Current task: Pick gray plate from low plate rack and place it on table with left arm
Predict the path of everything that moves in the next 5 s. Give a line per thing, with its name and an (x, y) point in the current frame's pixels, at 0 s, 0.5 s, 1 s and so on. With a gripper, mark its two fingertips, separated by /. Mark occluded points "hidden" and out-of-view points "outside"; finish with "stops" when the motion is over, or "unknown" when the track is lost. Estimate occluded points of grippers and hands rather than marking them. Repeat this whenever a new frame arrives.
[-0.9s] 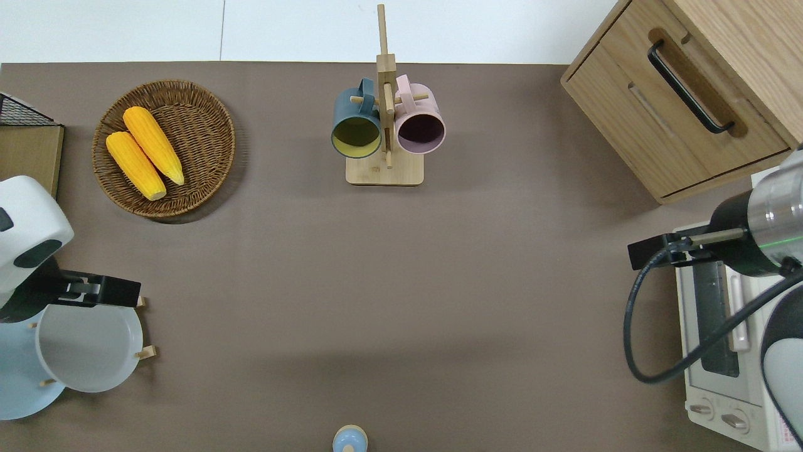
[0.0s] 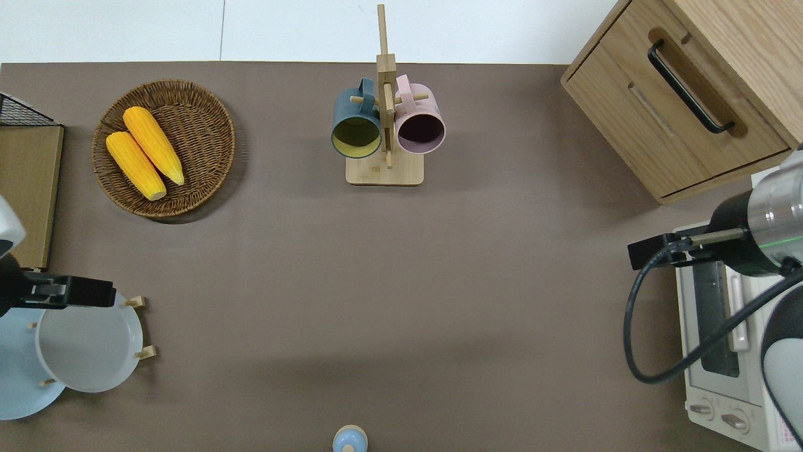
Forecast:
gray plate: (89, 338) (89, 338) (89, 338) (89, 338) (89, 338) (89, 338) (83, 339) (78, 340) (72, 342) (53, 343) (82, 343)
left gripper: (114, 294)/(110, 296) (82, 299)/(81, 302) (49, 304)/(51, 308) (49, 313)/(47, 316) (84, 325)/(78, 328) (96, 330)/(87, 331) (85, 331)/(78, 332) (73, 332)/(68, 333) (62, 333)/(58, 334) (44, 332)/(40, 333) (71, 331)/(66, 332)

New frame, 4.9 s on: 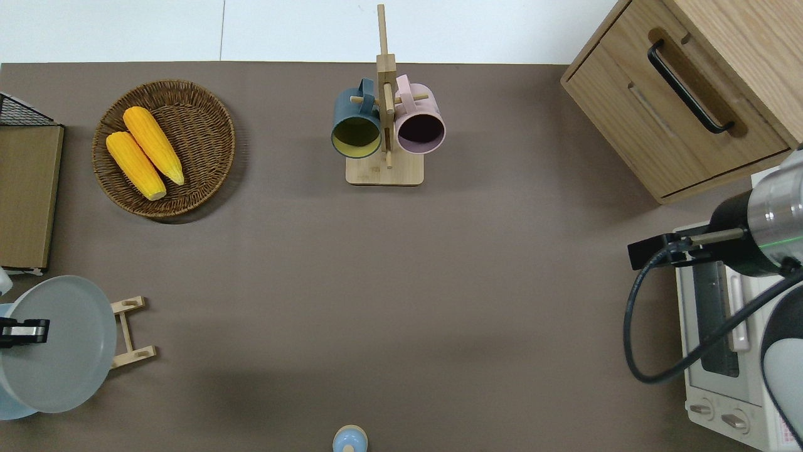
gray plate: (56, 344) (152, 339) (198, 339) (211, 341) (226, 345) (234, 348) (235, 349) (235, 347) (242, 345) stops
left gripper: (48, 330)/(44, 331) (134, 331)/(129, 333) (181, 330)/(176, 331) (193, 331)/(188, 332) (211, 337)/(206, 338) (219, 341)/(214, 342) (223, 342)/(217, 343) (228, 343)/(217, 346) (214, 333)/(204, 337) (190, 320)/(180, 325) (143, 306)/(132, 311)

